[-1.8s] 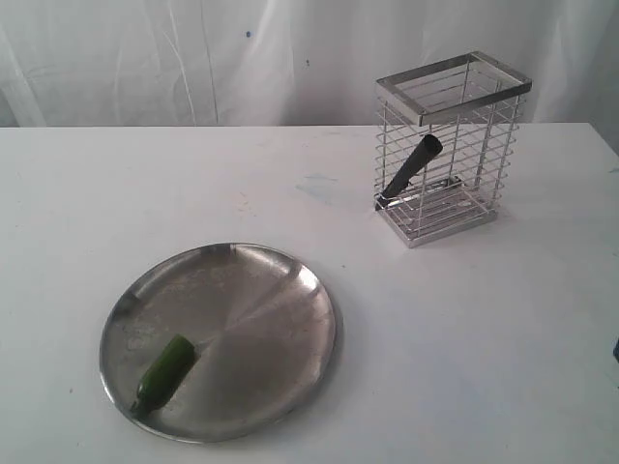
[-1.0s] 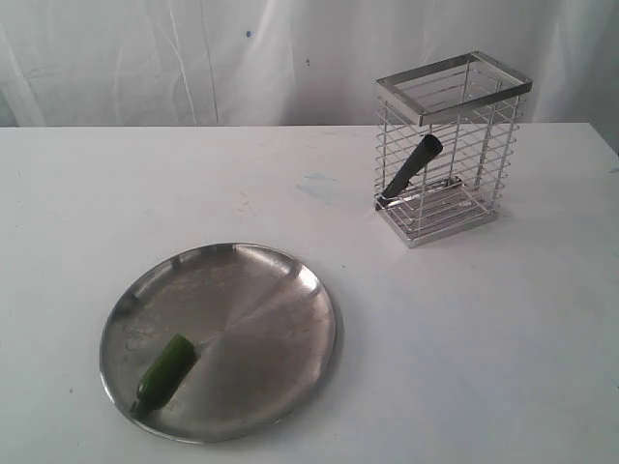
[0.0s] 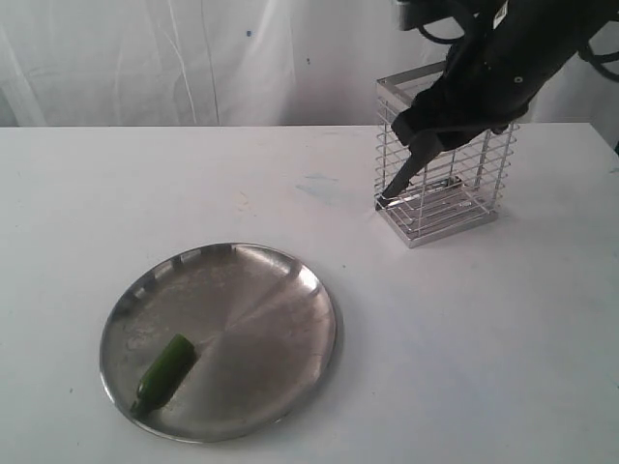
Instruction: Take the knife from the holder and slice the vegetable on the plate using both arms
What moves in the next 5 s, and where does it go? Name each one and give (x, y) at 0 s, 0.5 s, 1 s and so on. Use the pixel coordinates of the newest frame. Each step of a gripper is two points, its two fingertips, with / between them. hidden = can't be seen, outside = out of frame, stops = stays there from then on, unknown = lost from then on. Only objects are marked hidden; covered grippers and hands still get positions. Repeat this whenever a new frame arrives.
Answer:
black knife: (408, 172) (408, 172) (408, 172) (404, 172) (407, 166) (412, 158) (395, 212) (381, 267) (333, 288) (286, 292) (243, 228)
robot's left gripper: outside outside outside outside outside outside outside outside outside outside outside/(0, 315)
robot's right gripper: (411, 162)/(449, 145) (400, 177)/(435, 161) (395, 173)/(430, 156) (399, 177)/(422, 165) (398, 174)/(421, 162) (421, 144)/(436, 137) (444, 81)/(462, 74) (429, 291)/(446, 278) (407, 313)/(424, 297) (320, 335)/(338, 316) (281, 248)/(303, 231)

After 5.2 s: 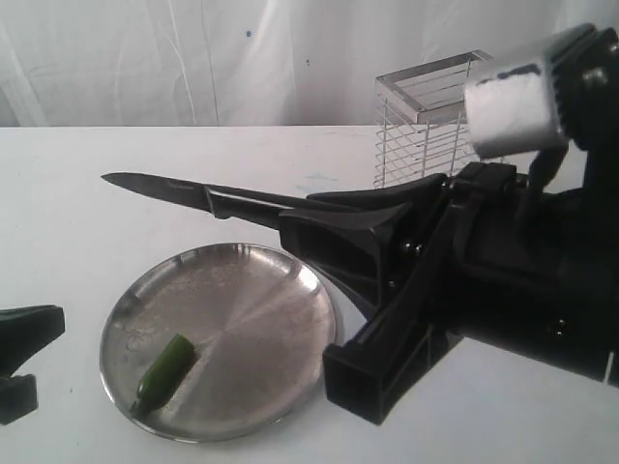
black knife: (226, 203) (219, 237) (211, 260) (200, 276) (213, 325) (238, 369) (232, 365) (228, 362) (223, 339) (219, 320) (228, 316)
green cucumber: (165, 373) (165, 373) (165, 373) (165, 373) (165, 373) (165, 373) (159, 364) (153, 358) (151, 354) (151, 354) (166, 353)
robot's left gripper: (59, 322)/(63, 322) (172, 305)/(176, 306) (198, 256)/(202, 257) (200, 264)/(203, 265) (152, 306)/(156, 308) (143, 324)/(147, 326) (161, 330)/(165, 331) (161, 332)/(164, 334) (121, 339)/(146, 361) (136, 326)/(165, 360) (138, 353)/(165, 386)
robot's right gripper: (279, 235)/(302, 220) (261, 260)/(283, 247) (250, 299)/(271, 286) (247, 359)/(268, 344) (260, 386)/(279, 369) (285, 426)/(301, 409) (272, 421)/(288, 405) (270, 419)/(285, 403) (260, 396)/(277, 382) (257, 379)/(274, 365) (257, 377)/(274, 363)

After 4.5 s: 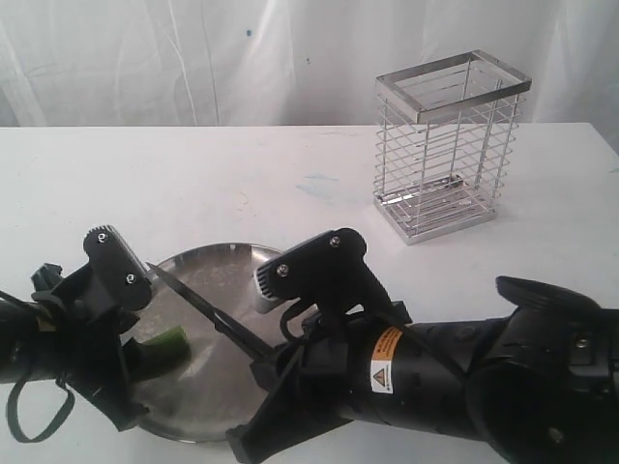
black knife: (219, 320) (228, 316) (237, 313) (261, 316) (272, 341) (260, 339) (263, 338) (267, 336) (265, 331) (259, 338) (261, 345)
green cucumber: (151, 354) (166, 353) (182, 352) (198, 358) stops
round steel plate: (219, 342) (224, 343) (229, 344) (236, 343) stops
robot's left gripper: (136, 326)/(165, 360) (138, 353)/(165, 386) (152, 340)/(175, 359) (179, 368)/(206, 382) (172, 359)/(222, 376) (149, 335)/(202, 362) (113, 314)/(169, 333) stops
robot's right gripper: (257, 379)/(274, 365) (257, 377)/(274, 363) (260, 384)/(278, 371) (303, 376)/(319, 362) (319, 396)/(334, 379) (313, 391)/(325, 371) (311, 374)/(322, 357) (315, 380)/(326, 362) (312, 371)/(324, 354) (308, 378)/(320, 360) (311, 392)/(322, 374)

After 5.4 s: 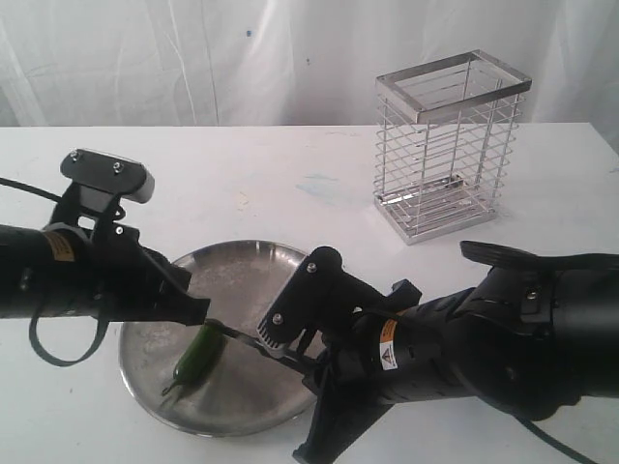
black knife: (261, 346) (261, 346) (264, 351) (267, 356) (267, 358) (270, 360) (266, 364) (265, 364) (265, 363) (263, 362) (253, 355)
robot's left gripper: (186, 282)/(189, 282) (201, 302)/(204, 303) (210, 310)/(213, 311) (208, 286)/(212, 286) (219, 326)/(223, 326) (239, 341)/(242, 342) (241, 265)/(244, 265) (198, 311)/(201, 312) (201, 334)/(204, 335) (190, 329)/(194, 331) (173, 342)/(196, 351)
robot's right gripper: (311, 392)/(322, 374) (311, 392)/(322, 374) (313, 395)/(324, 377) (316, 400)/(327, 382) (321, 413)/(331, 395) (321, 414)/(331, 396) (323, 418)/(333, 400) (323, 418)/(333, 400) (323, 418)/(333, 400) (318, 412)/(329, 394) (309, 403)/(319, 385)

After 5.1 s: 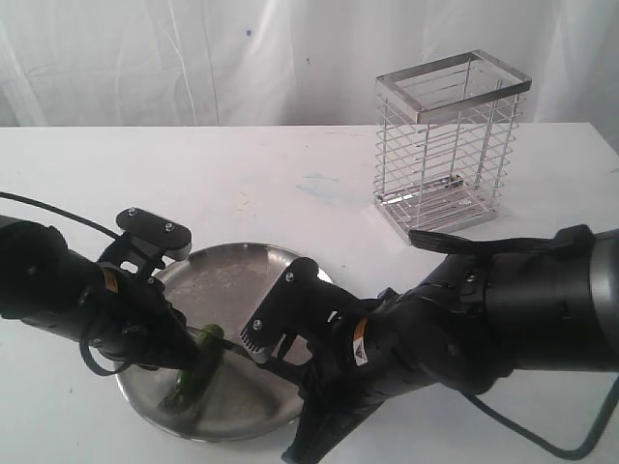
black knife: (251, 354) (249, 353) (246, 353) (249, 360) (251, 367) (249, 368) (248, 365) (250, 359) (253, 351) (271, 306) (286, 297)
green cucumber: (199, 364) (199, 366) (198, 367) (201, 371) (203, 374) (202, 376) (206, 373) (204, 374) (199, 378) (195, 385) (194, 387)
robot's left gripper: (173, 342)/(196, 351) (178, 342)/(202, 350) (206, 327)/(226, 334) (228, 331)/(249, 339) (214, 314)/(243, 327) (210, 331)/(238, 344) (220, 344)/(248, 355) (216, 314)/(243, 329) (199, 319)/(227, 335) (201, 331)/(243, 340) (189, 415)/(237, 403)
robot's right gripper: (307, 403)/(317, 386) (301, 401)/(312, 383) (301, 401)/(312, 384) (309, 412)/(319, 395) (314, 424)/(325, 406) (314, 423)/(324, 405) (311, 422)/(322, 404) (305, 417)/(315, 400) (322, 411)/(332, 394) (315, 371)/(327, 356) (338, 358)/(350, 344)

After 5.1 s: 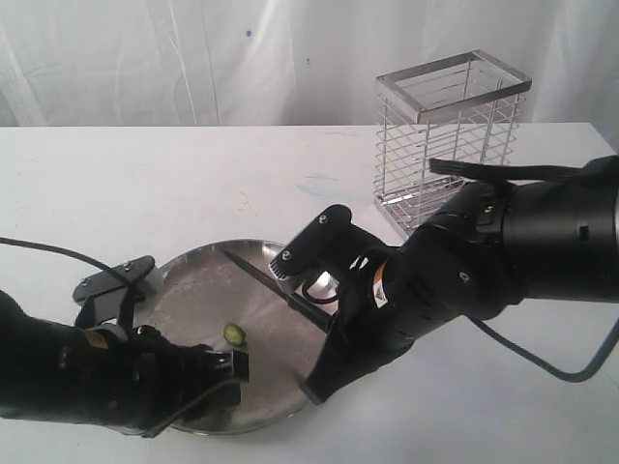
black knife: (288, 298) (282, 283) (276, 271) (275, 269) (276, 270) (277, 272) (277, 272) (277, 272) (276, 290) (275, 322) (275, 322)
green cucumber: (194, 387) (194, 387) (194, 387) (201, 384) (206, 380) (217, 373) (230, 367) (214, 359) (189, 362) (169, 373) (170, 373)
round steel plate: (232, 336) (233, 336) (234, 336) (235, 338) (237, 339) (234, 339) (233, 340) (232, 351) (231, 357) stops
cucumber slice: (234, 334) (234, 334) (234, 334) (235, 337) (233, 340) hidden hidden (241, 353) stops
robot's left gripper: (197, 412)/(245, 394) (199, 395)/(259, 350) (182, 407)/(234, 350) (175, 414)/(227, 361) (179, 389)/(232, 349) (203, 367)/(254, 340) (216, 372)/(248, 357) (216, 369)/(247, 365) (155, 358)/(184, 368) (160, 348)/(194, 366) (162, 339)/(194, 363)
robot's right gripper: (337, 356)/(350, 342) (333, 334)/(345, 319) (332, 330)/(343, 315) (329, 327)/(341, 313) (332, 331)/(344, 316) (332, 331)/(344, 316) (332, 331)/(344, 316) (331, 330)/(343, 315) (340, 343)/(352, 328) (331, 384)/(343, 368) (331, 386)/(342, 369)

